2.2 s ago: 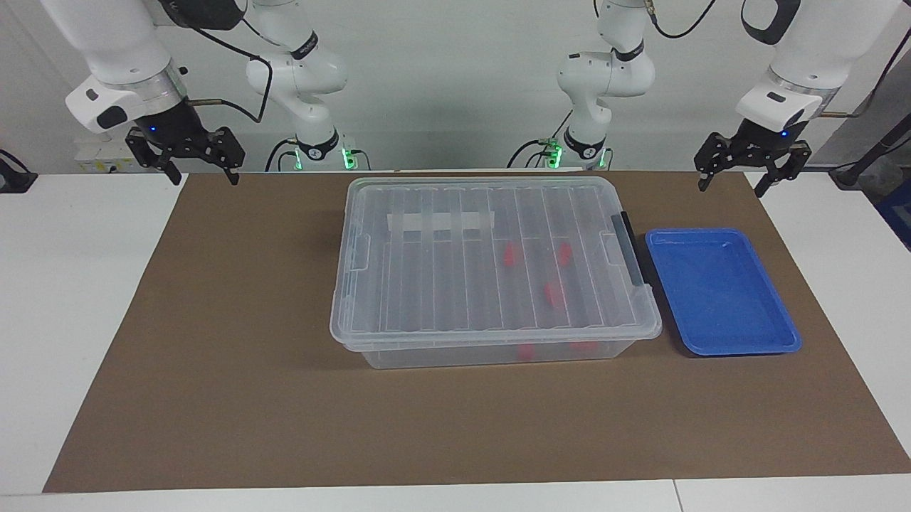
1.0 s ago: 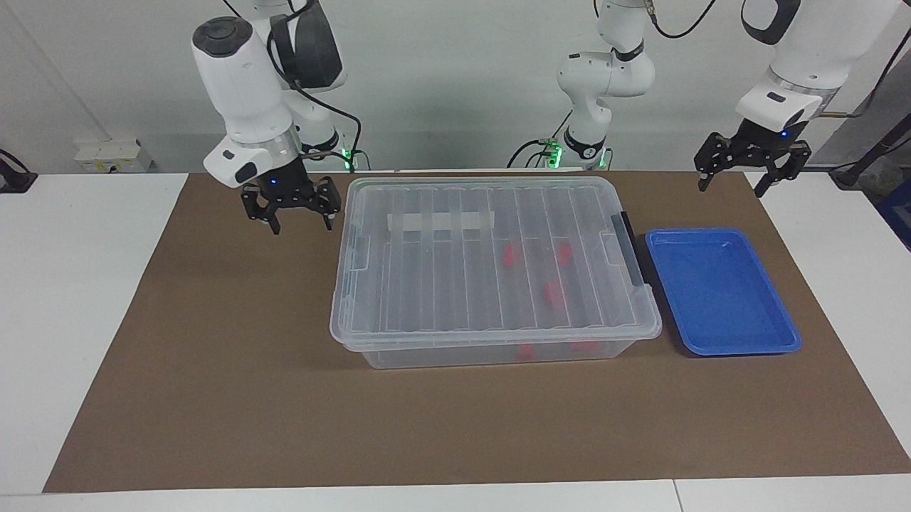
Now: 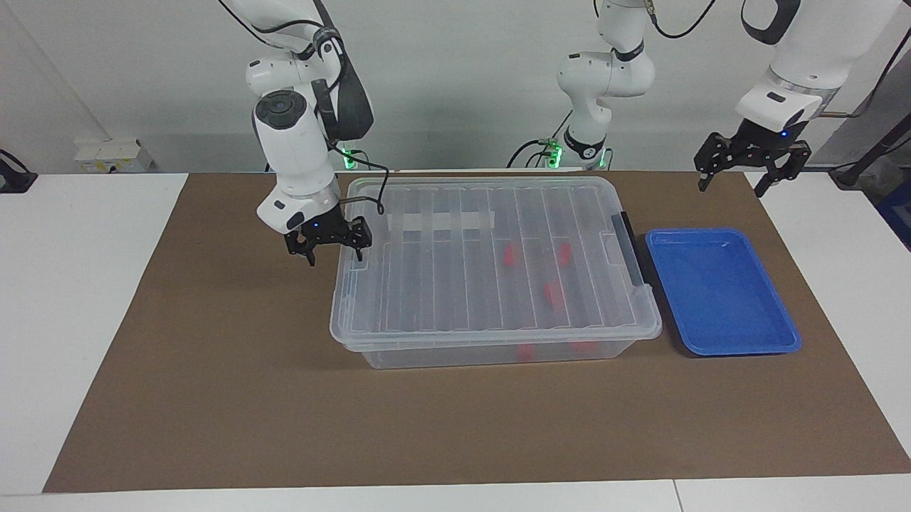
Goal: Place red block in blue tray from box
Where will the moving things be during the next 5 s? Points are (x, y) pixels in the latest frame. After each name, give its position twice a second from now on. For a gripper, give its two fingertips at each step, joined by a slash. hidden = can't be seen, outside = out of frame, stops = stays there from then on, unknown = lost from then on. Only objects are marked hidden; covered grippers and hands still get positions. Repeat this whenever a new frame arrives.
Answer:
clear plastic box lid: (484, 256) (478, 256) (468, 256) (452, 256) (438, 256) (427, 257) (416, 257) (406, 257) (398, 257) (389, 257) (381, 257)
robot's left gripper: (706, 187)/(759, 192) (706, 187)/(759, 192) (706, 187)/(759, 192) (706, 187)/(759, 192) (706, 187)/(759, 192) (706, 187)/(759, 192) (706, 187)/(759, 192) (706, 187)/(758, 192) (704, 187)/(756, 192) (660, 189)/(711, 190) (603, 188)/(648, 181)
robot's right gripper: (315, 263)/(358, 259) (306, 265)/(350, 262) (290, 267)/(335, 266) (270, 269)/(315, 269) (252, 266)/(297, 267) (242, 264)/(287, 266) (233, 263)/(279, 266) (223, 261)/(270, 264) (214, 259)/(261, 263) (203, 254)/(249, 259) (195, 253)/(242, 257)

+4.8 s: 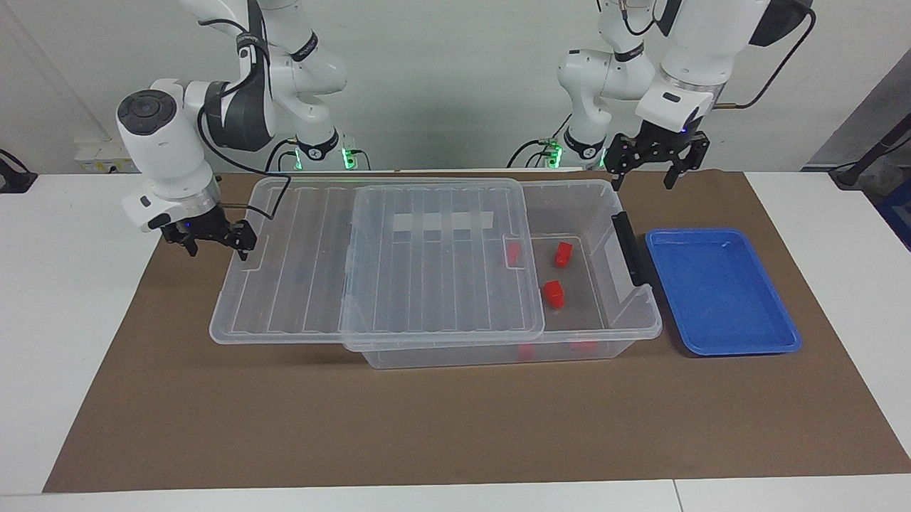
red block: (554, 294) (554, 294) (554, 294) (554, 294) (554, 294) (554, 294) (554, 294) (554, 294) (556, 290) (572, 271) (610, 246)
robot's left gripper: (621, 187)/(669, 185) (599, 197)/(641, 188) (579, 219)/(616, 209) (550, 258)/(587, 249) (546, 267)/(583, 260) (534, 289)/(569, 283) (533, 291)/(569, 285) (533, 294)/(567, 289) (544, 295)/(557, 293) (561, 273)/(575, 271) (582, 242)/(598, 240)
robot's right gripper: (196, 253)/(243, 257) (191, 252)/(237, 257) (188, 249)/(235, 255) (182, 234)/(231, 240) (179, 187)/(229, 192) (184, 185)/(234, 189) stops

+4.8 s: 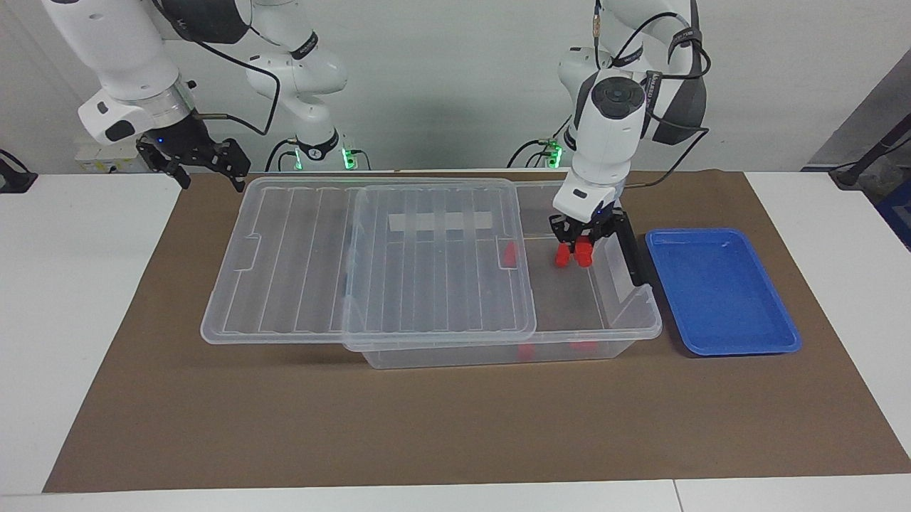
clear plastic box lid: (376, 257) (376, 257) (376, 257) (376, 257) (376, 257) (376, 257) (376, 257) (376, 257) (376, 257) (390, 257) (421, 256)
red block: (584, 252) (663, 235) (732, 230) (749, 245) (734, 264) (723, 279) (714, 289) (707, 298) stops
robot's left gripper: (573, 250)/(589, 248) (643, 228)/(661, 228) (728, 221)/(746, 223) (740, 244)/(757, 245) (719, 264)/(733, 262) (711, 278)/(725, 276) (702, 288)/(715, 286) (696, 299)/(709, 298) (691, 300)/(715, 297) (684, 300)/(720, 295) (693, 286)/(731, 282)
robot's right gripper: (189, 185)/(240, 188) (189, 185)/(239, 188) (187, 185)/(238, 189) (178, 187)/(228, 191) (144, 208)/(195, 209) (144, 240)/(173, 239) (179, 266)/(179, 266) (200, 275)/(200, 275) (216, 277)/(216, 277) (234, 279)/(234, 279) (269, 279)/(270, 279)

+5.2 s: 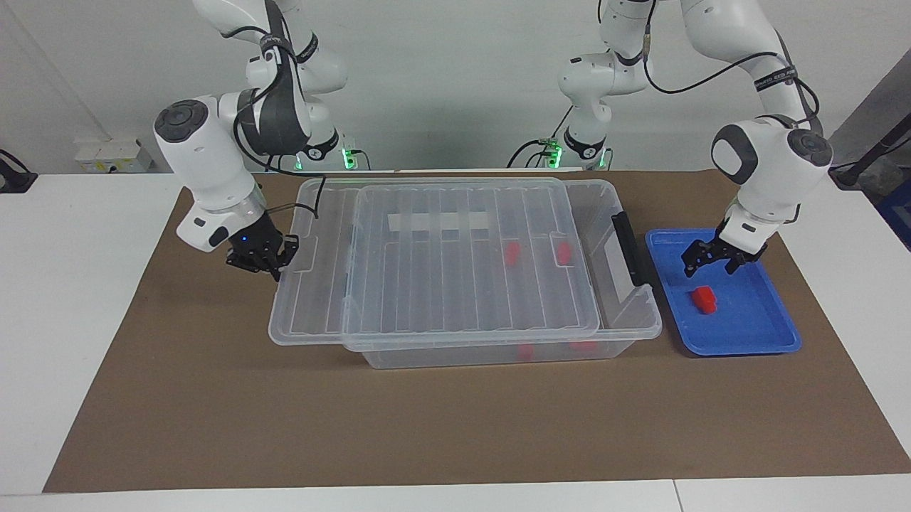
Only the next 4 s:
clear plastic box lid: (433, 256) (465, 256) (480, 256) stops
robot's left gripper: (691, 274)/(728, 271) (680, 231)/(719, 232) (676, 195)/(718, 199) (680, 186)/(725, 191) (689, 185)/(736, 188) (672, 200)/(720, 199) (663, 207)/(709, 204) (666, 197)/(713, 194) (670, 197)/(716, 194)
robot's right gripper: (280, 278)/(281, 278) (314, 275)/(314, 275) (331, 272)/(331, 272) (332, 272)/(332, 272) (290, 258)/(290, 258) (216, 208)/(246, 208) (188, 190)/(239, 190) stops

